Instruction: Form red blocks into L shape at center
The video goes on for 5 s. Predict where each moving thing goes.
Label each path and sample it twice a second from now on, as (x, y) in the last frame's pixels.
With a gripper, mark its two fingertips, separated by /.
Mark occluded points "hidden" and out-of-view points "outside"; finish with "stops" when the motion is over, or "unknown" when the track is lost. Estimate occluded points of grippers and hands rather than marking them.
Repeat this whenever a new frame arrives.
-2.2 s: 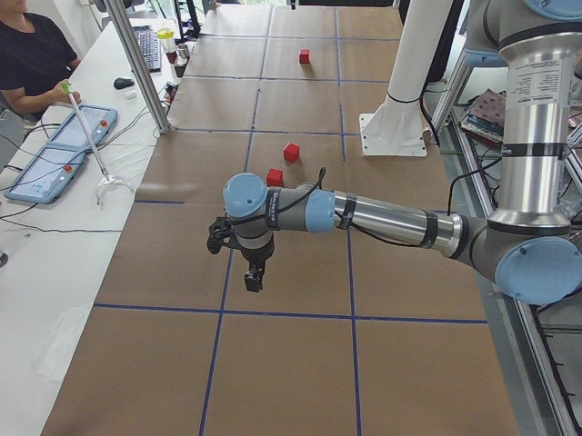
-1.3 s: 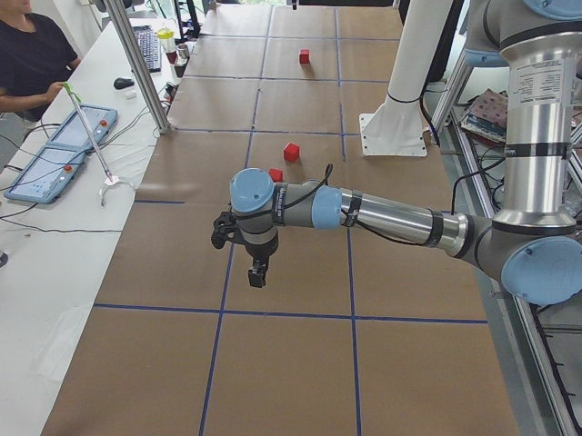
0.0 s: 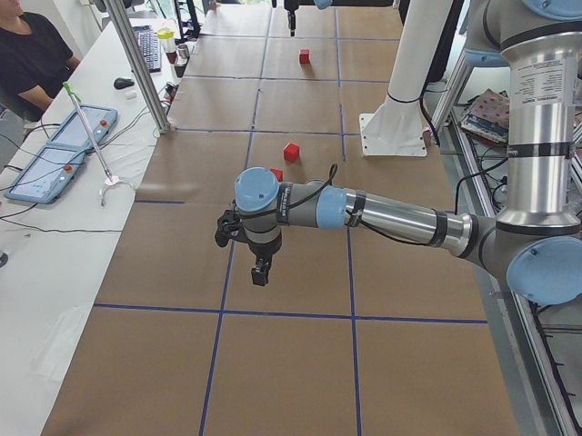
red block: (305, 56) (305, 56) (305, 56) (303, 57) (301, 57) (299, 63) (300, 81) (298, 101) (297, 116) (297, 120) (297, 124)
robot's left gripper: (264, 281)/(274, 251) (264, 280)/(273, 250) (265, 275)/(274, 245) (265, 272)/(274, 242) stops
robot's right gripper: (292, 37)/(290, 29) (298, 49)/(297, 42) (305, 55)/(303, 46) (308, 59)/(305, 50) (304, 61)/(302, 55) (297, 62)/(295, 57) (298, 84)/(297, 79) (297, 110)/(297, 104) (293, 123)/(294, 117) (294, 128)/(294, 122) (294, 130)/(295, 123)

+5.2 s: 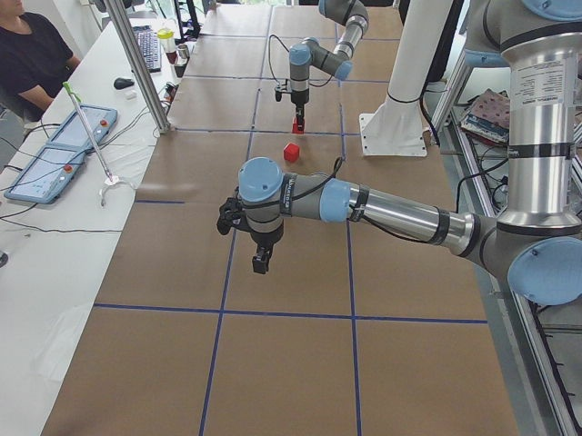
robot's left gripper: (265, 268)/(274, 238) (265, 268)/(274, 238) (264, 267)/(274, 238) (261, 250)/(273, 224) (264, 195)/(277, 173) (282, 153)/(294, 135) (286, 146)/(298, 131) (285, 152)/(296, 138) (290, 154)/(299, 139) (287, 156)/(296, 143) (288, 154)/(293, 145)
robot's right gripper: (294, 131)/(295, 124) (293, 133)/(294, 126) (293, 131)/(293, 120) (288, 110)/(290, 100) (291, 93)/(293, 85) (291, 82)/(292, 74) (293, 69)/(293, 61) stops

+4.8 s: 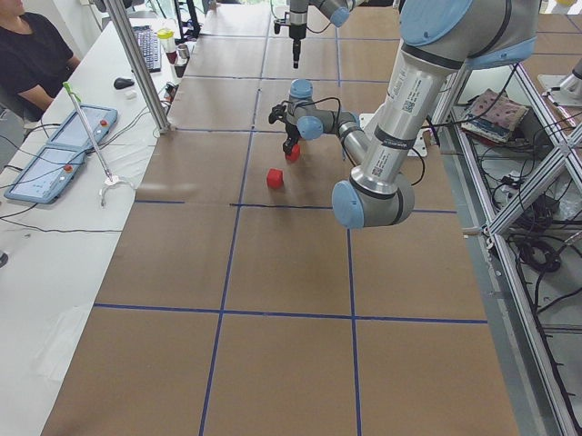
red block: (292, 153) (282, 142) (278, 130) (281, 127) (284, 127) (286, 128) stops
robot's left gripper: (288, 155)/(294, 146) (279, 146)/(285, 138) (274, 133)/(277, 124) (280, 130)/(280, 122) (284, 131)/(285, 123) (287, 132)/(287, 123) (287, 132)/(288, 123) (288, 132)/(289, 124) (288, 132)/(290, 118) (282, 131)/(284, 116) (261, 158)/(268, 143)

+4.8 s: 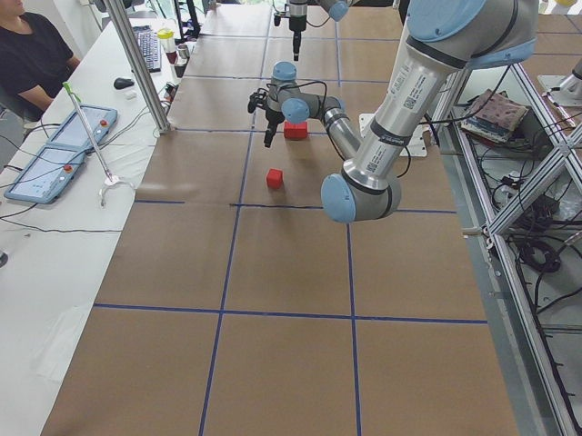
red block: (275, 178) (275, 178) (275, 178) (273, 174) (269, 162) (266, 150) (273, 144) (280, 138) (285, 135) stops
robot's left gripper: (267, 147)/(273, 132) (260, 177)/(268, 161) (268, 181)/(274, 164) (273, 181)/(278, 167) (269, 174)/(271, 164) (268, 155)/(266, 144) (286, 137)/(277, 131) (292, 133)/(280, 129) (292, 135)/(279, 134) stops

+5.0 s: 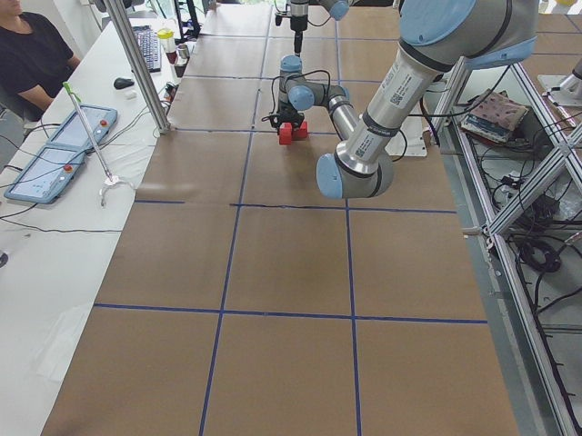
robot's left gripper: (291, 135)/(279, 134) (296, 136)/(284, 136) (297, 135)/(285, 135) (297, 135)/(285, 135) (300, 131)/(280, 131) (298, 121)/(277, 120) (292, 132)/(272, 124) (273, 162)/(258, 147) (257, 214)/(252, 191) (257, 268)/(263, 240) (268, 283)/(272, 252)
robot's right gripper: (295, 61)/(297, 53) (295, 61)/(297, 53) (295, 61)/(297, 53) (295, 61)/(297, 53) (296, 60)/(297, 53) (295, 59)/(297, 51) (287, 43)/(291, 37) (284, 22)/(288, 16) (290, 4)/outside outside outside

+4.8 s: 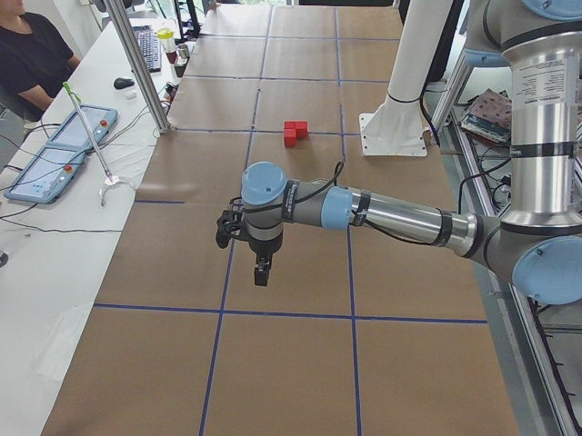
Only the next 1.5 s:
robot's left gripper: (263, 281)/(269, 251) (273, 284)/(277, 253) (272, 288)/(276, 256) (274, 290)/(277, 259)

